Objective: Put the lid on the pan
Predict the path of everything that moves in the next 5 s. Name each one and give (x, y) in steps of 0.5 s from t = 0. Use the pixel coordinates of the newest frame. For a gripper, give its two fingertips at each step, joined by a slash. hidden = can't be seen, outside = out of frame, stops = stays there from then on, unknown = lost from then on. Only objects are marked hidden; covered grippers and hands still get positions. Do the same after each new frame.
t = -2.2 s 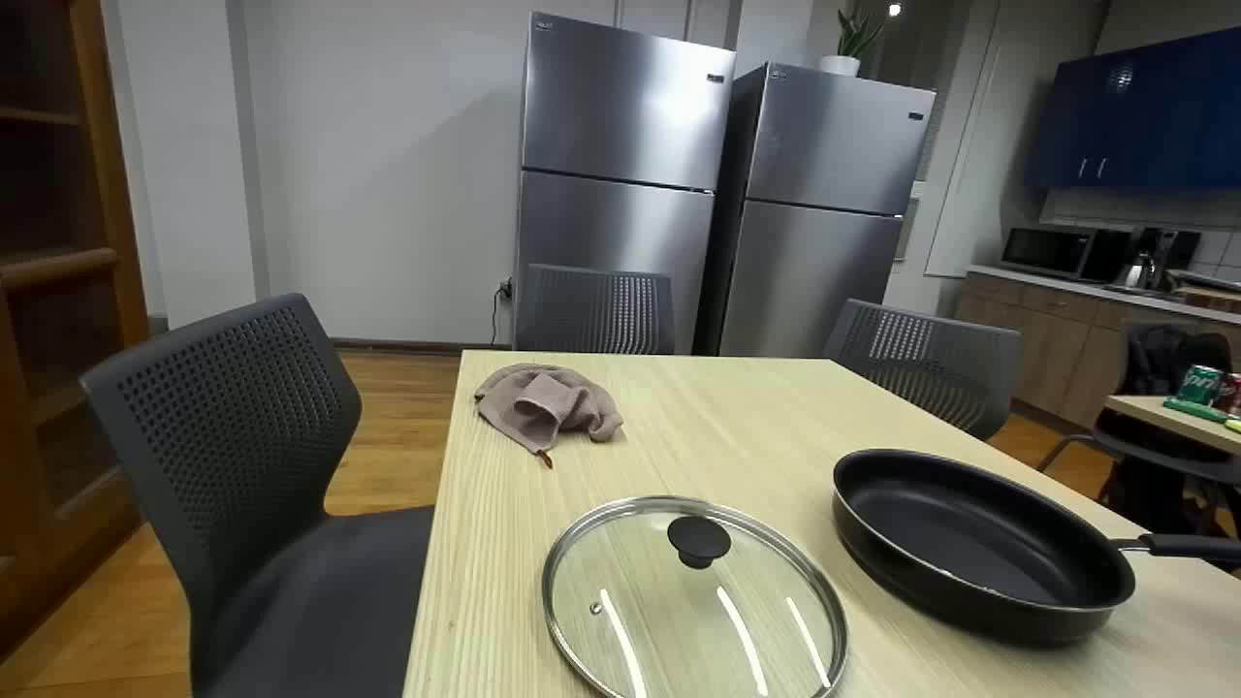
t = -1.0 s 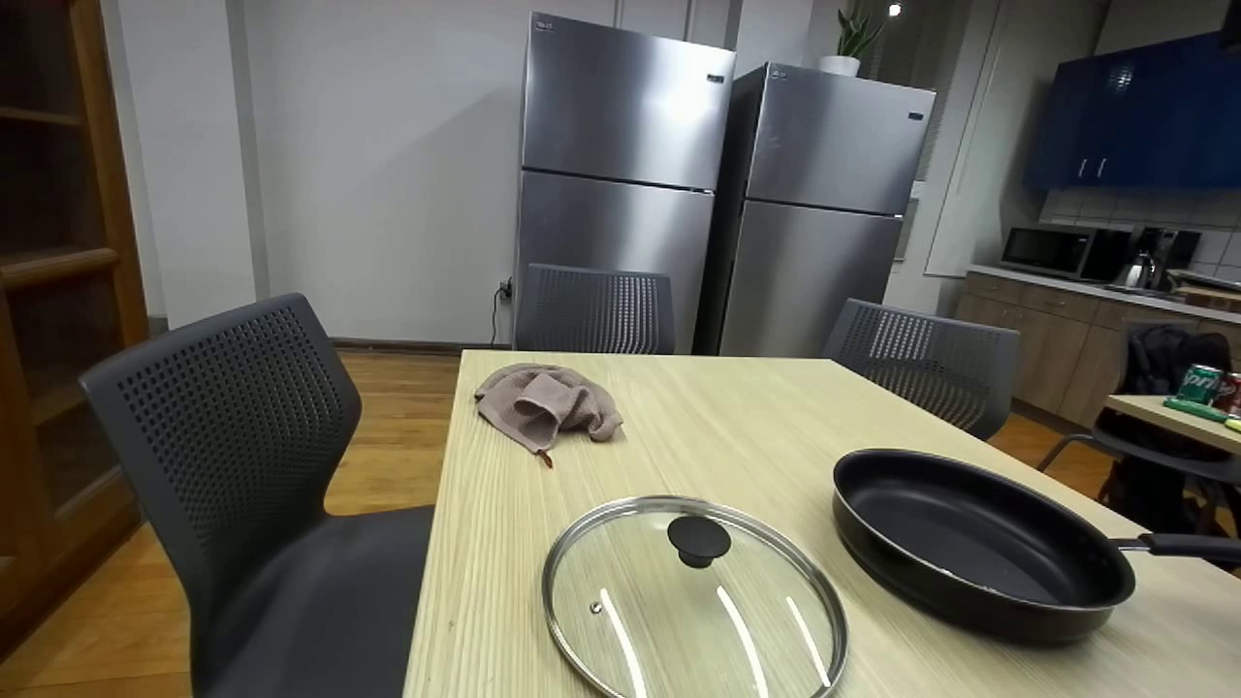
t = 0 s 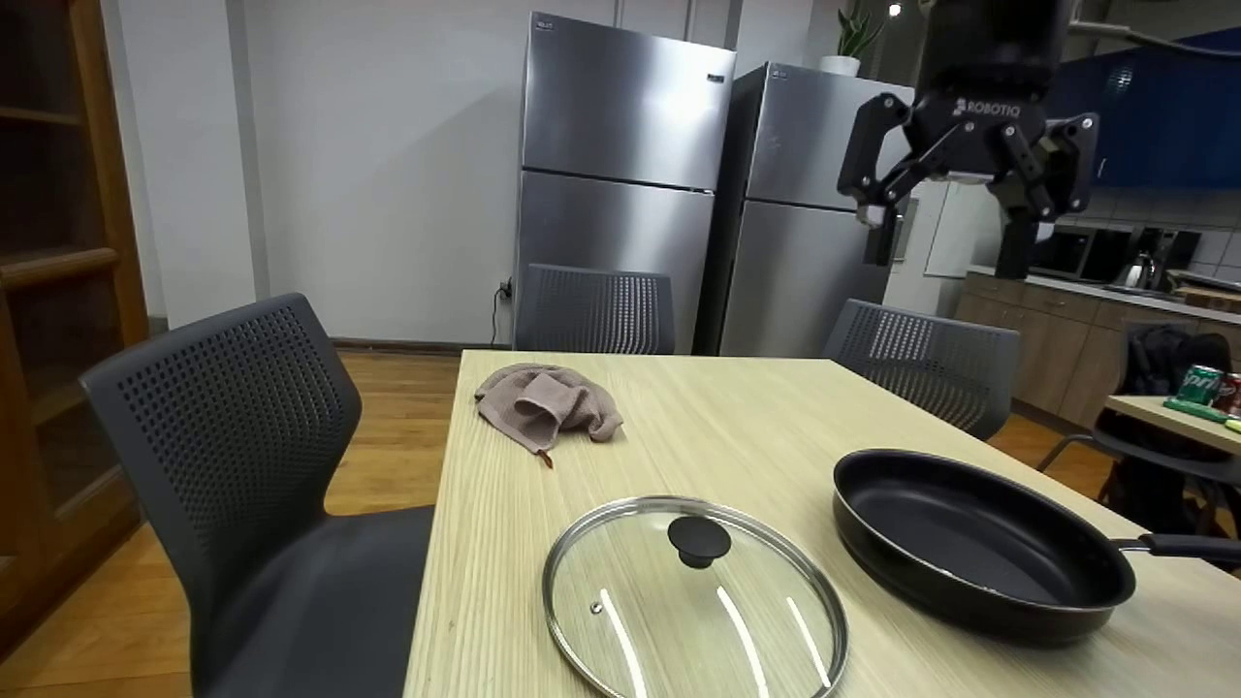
gripper: (1003, 274)/(884, 263) (956, 315)/(840, 307) (950, 325)/(834, 317) (895, 372)/(782, 372) (838, 414)/(734, 415) (804, 458)/(707, 462) (807, 464)/(710, 468) (788, 478)/(693, 483) (763, 493)/(674, 501) (751, 506)/(666, 518) (739, 526)/(658, 544)

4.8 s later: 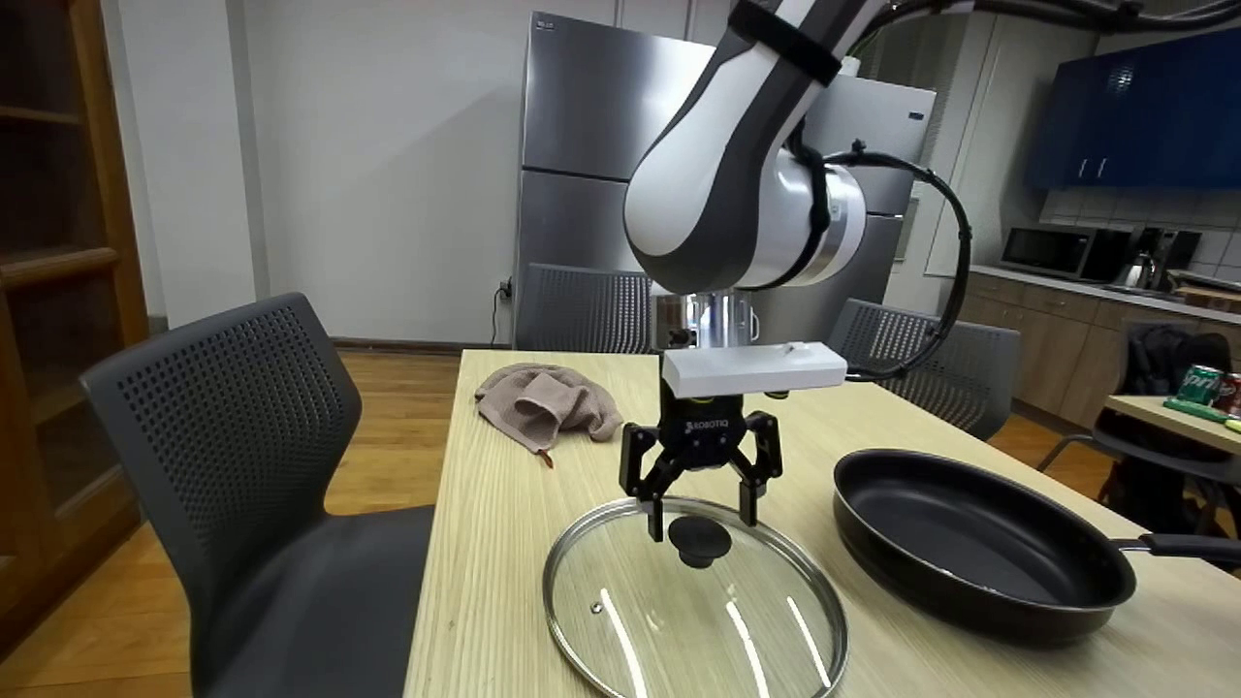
gripper: (743, 521)/(660, 537) (732, 525)/(652, 543) (725, 526)/(648, 545) (725, 533)/(647, 552) (722, 534)/(644, 554) (721, 539)/(643, 560) (725, 543)/(646, 565) (734, 547)/(654, 569) (733, 555)/(664, 574) (727, 557)/(673, 573) (712, 545)/(657, 560)

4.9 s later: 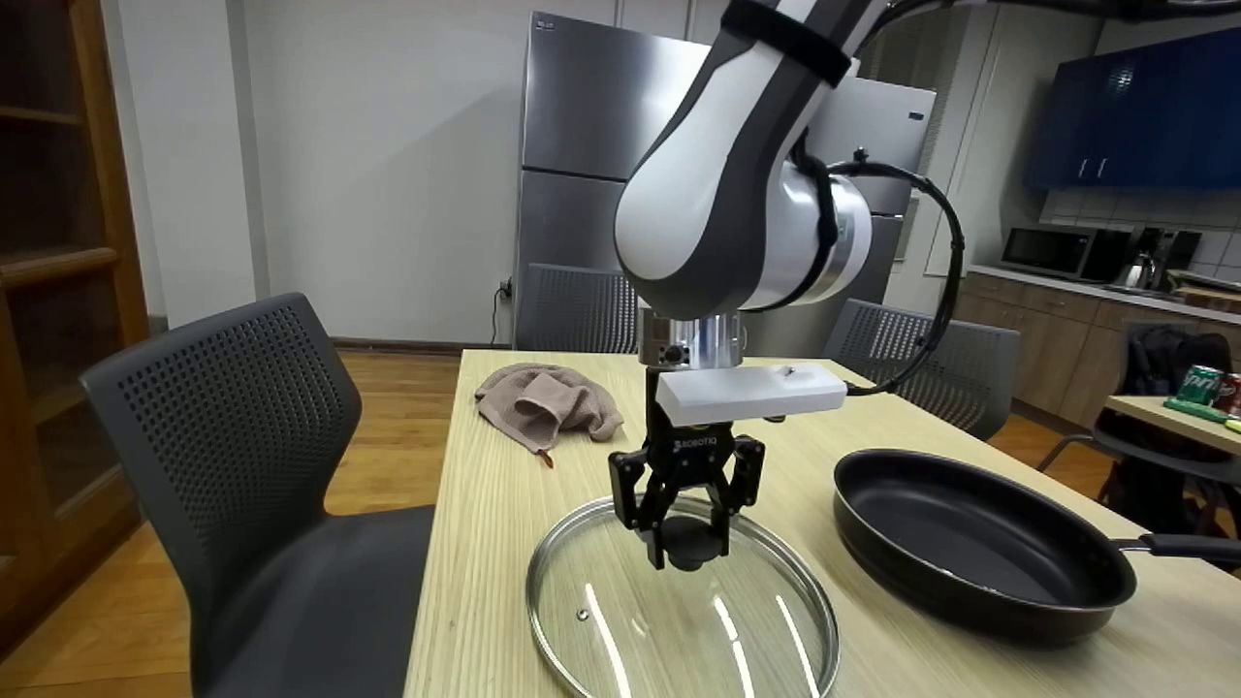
glass lid with black knob: (683, 607) (690, 566) (719, 522) (780, 479) (847, 480) (914, 481) (974, 486) (1027, 494) (1018, 496) (992, 507) (984, 515)
gripper: (714, 550)/(659, 565) (711, 508)/(657, 520) (746, 463)/(690, 470) (810, 425)/(755, 425) (877, 419)/(821, 416) (940, 432)/(880, 425) (1007, 444)/(942, 432) (1052, 453)/(984, 439) (1042, 457)/(976, 441) (1018, 474)/(955, 457) (1009, 483)/(947, 465)

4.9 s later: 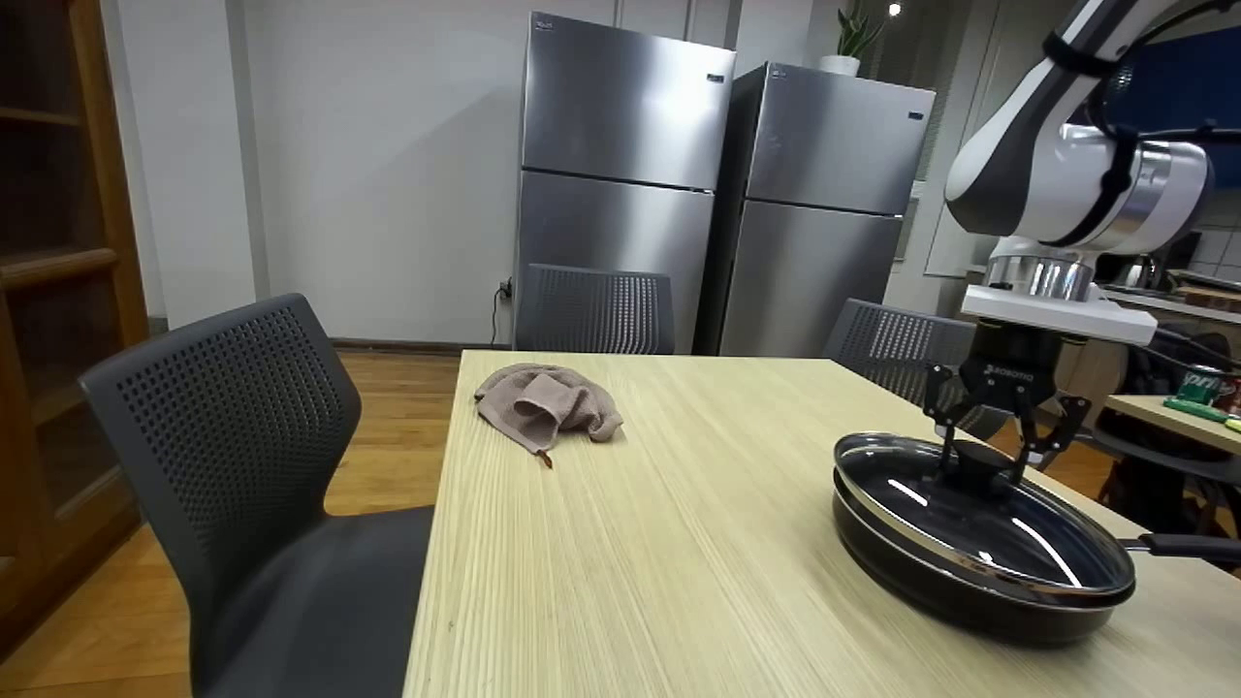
gripper: (1010, 482)/(948, 464) (1013, 487)/(951, 468) (1010, 489)/(948, 470) (1005, 492)/(943, 472) (1004, 492)/(943, 472) (1003, 491)/(942, 471) (1005, 491)/(942, 469) (1029, 467)/(938, 437) (1035, 449)/(937, 422) (1031, 422)/(923, 406) (1014, 400)/(902, 397)

